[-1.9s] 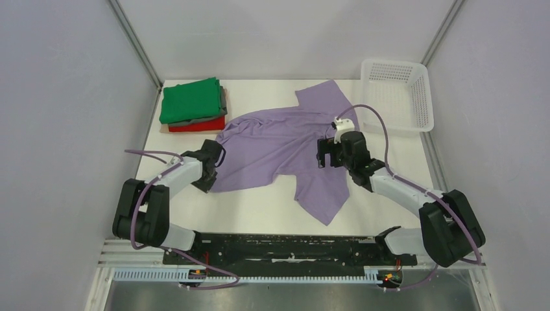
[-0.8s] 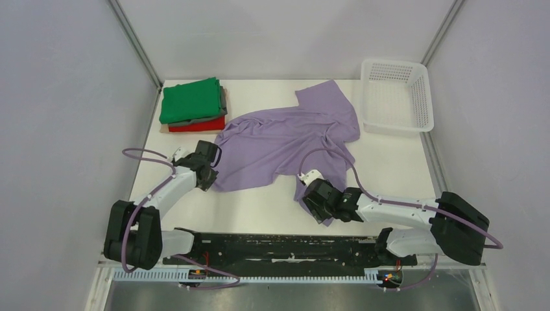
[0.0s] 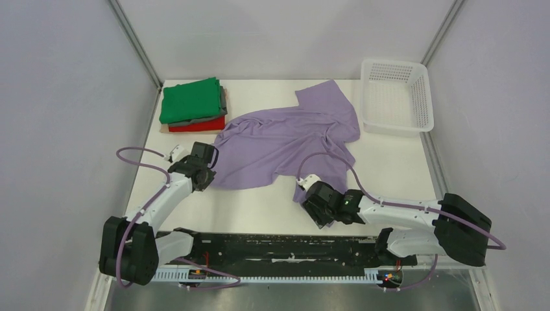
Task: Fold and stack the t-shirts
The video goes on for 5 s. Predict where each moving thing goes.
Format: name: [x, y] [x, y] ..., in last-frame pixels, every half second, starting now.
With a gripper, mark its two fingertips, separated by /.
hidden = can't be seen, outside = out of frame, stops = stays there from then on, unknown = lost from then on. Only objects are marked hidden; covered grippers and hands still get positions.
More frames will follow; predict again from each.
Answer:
purple t-shirt: [293, 148] [293, 148] [292, 139] [276, 126] [263, 154] [265, 184] [281, 195] [284, 193] [284, 195] [285, 202] [285, 204]
robot's left gripper: [206, 180]/[206, 180] [207, 181]/[207, 181] [208, 163]/[208, 163] [174, 105]/[174, 105] [57, 107]/[57, 107] [103, 85]/[103, 85] [200, 128]/[200, 128] [208, 129]/[208, 129] [205, 137]/[205, 137] [197, 152]/[197, 152] [181, 174]/[197, 155]
robot's right gripper: [316, 220]/[327, 209] [320, 212]/[326, 207] [327, 171]/[328, 171] [345, 93]/[346, 93] [443, 67]/[444, 66] [415, 38]/[416, 37] [343, 100]/[344, 100] [330, 112]/[331, 112] [340, 129]/[341, 129] [344, 161]/[345, 160] [340, 195]/[362, 181]

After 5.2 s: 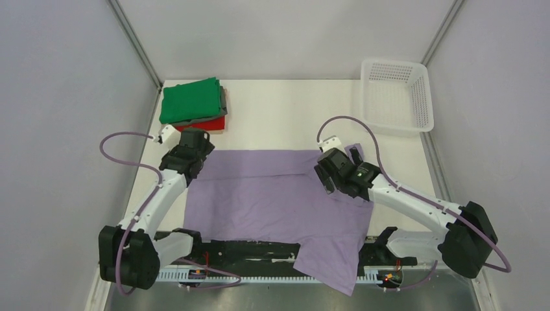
purple t-shirt: [285, 204] [285, 203] [284, 192] [284, 186] stops
robot's left gripper: [188, 164]/[205, 146] [205, 170]/[222, 155] [202, 156]/[217, 140] [204, 150]/[219, 134] [200, 157]/[215, 140] [201, 162]/[216, 145] [200, 164]/[216, 147] stops
robot's right gripper: [332, 182]/[356, 170] [327, 167]/[350, 164] [325, 151]/[348, 149] [327, 143]/[350, 138] [310, 173]/[327, 163] [312, 170]/[328, 163] [320, 163]/[336, 157] [314, 157]/[328, 148] [316, 163]/[327, 157] [325, 158]/[328, 157] [321, 160]/[322, 160]

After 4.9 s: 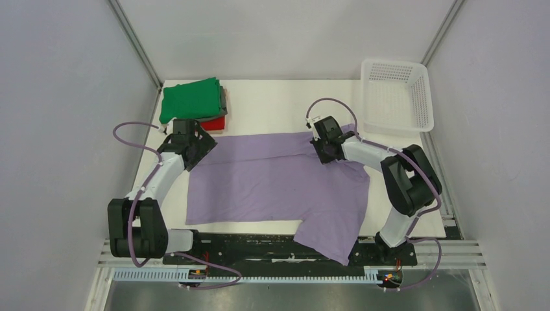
robot's left gripper: [196, 161]/[213, 145] [195, 163]/[212, 147] [196, 164]/[213, 148] [206, 167]/[223, 153] [207, 153]/[223, 138] [201, 158]/[219, 142] [188, 201]/[206, 182] [193, 223]/[206, 202] [199, 224]/[206, 209] [201, 209]/[201, 208] [198, 205]/[198, 205]
robot's right gripper: [324, 159]/[324, 159] [311, 167]/[312, 166] [295, 164]/[315, 159] [315, 155]/[336, 153] [316, 145]/[337, 144] [319, 144]/[340, 141] [314, 142]/[334, 137] [316, 141]/[335, 136] [319, 141]/[338, 136] [323, 140]/[342, 136] [323, 142]/[344, 139]

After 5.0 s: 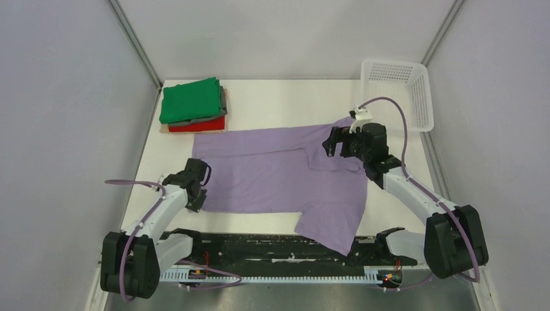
purple t-shirt: [286, 178] [286, 178] [286, 178] [285, 174] [282, 167] [279, 160] [278, 156] stops
robot's left gripper: [198, 205]/[198, 205] [198, 204]/[198, 204] [198, 203]/[198, 203] [198, 204]/[198, 204] [197, 197]/[197, 197] [196, 188]/[196, 188] [197, 174]/[197, 174] [190, 167]/[205, 150] [207, 159]/[223, 143] [218, 168]/[235, 153] [250, 196]/[269, 185]
robot's right gripper: [322, 144]/[344, 141] [311, 216]/[325, 202] [323, 252]/[328, 241] [332, 229]/[332, 228] [329, 185]/[329, 185] [327, 153]/[328, 152] [326, 135]/[326, 135] [316, 121]/[335, 109] [314, 150]/[337, 143] [309, 127]/[330, 127] [286, 93]/[302, 95]

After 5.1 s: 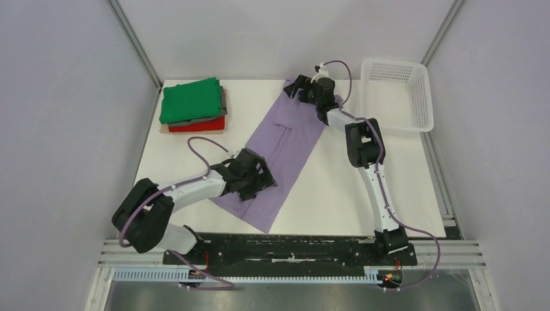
purple t-shirt: [278, 155] [286, 155] [286, 156] [286, 156] [286, 156] [287, 157] [288, 159] [288, 162] [292, 152] [292, 143] [292, 140]
robot's left gripper: [256, 196]/[276, 186] [281, 196]/[303, 190] [269, 206]/[293, 206] [224, 201]/[249, 196] [231, 216]/[246, 211] [239, 212]/[242, 210] [241, 213]/[242, 212] [241, 217]/[242, 216] [255, 184]/[256, 183] [264, 153]/[265, 153] [270, 139]/[270, 139]
robot's right gripper: [284, 90]/[299, 93] [279, 81]/[293, 86] [278, 69]/[296, 69] [299, 142]/[318, 136] [286, 205]/[300, 187] [290, 239]/[295, 220] [293, 233]/[294, 228] [293, 239]/[294, 237] [296, 212]/[297, 210] [308, 180]/[310, 179] [309, 163]/[311, 162]

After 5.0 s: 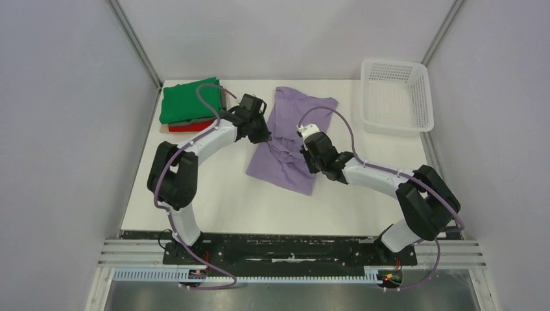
purple t-shirt: [292, 140] [292, 139] [292, 139] [292, 139] [293, 139] [293, 139] [291, 141] [281, 158] [272, 179] [273, 172] [274, 168]
robot's left gripper: [270, 139]/[270, 139] [263, 139]/[272, 135] [245, 135]/[265, 126] [239, 176]/[257, 167] [250, 174]/[256, 171] [253, 174]/[253, 174] [252, 174]/[252, 174] [238, 208]/[238, 208] [221, 205]/[221, 205] [236, 166]/[236, 166] [251, 136]/[251, 136]
robot's right gripper: [310, 162]/[311, 161] [313, 158]/[317, 156] [310, 148]/[333, 143] [302, 185]/[320, 172] [301, 195]/[314, 177] [297, 195]/[303, 181] [300, 192]/[303, 188] [295, 223]/[295, 222] [288, 234]/[288, 233] [298, 181]/[298, 181] [308, 154]/[308, 154]

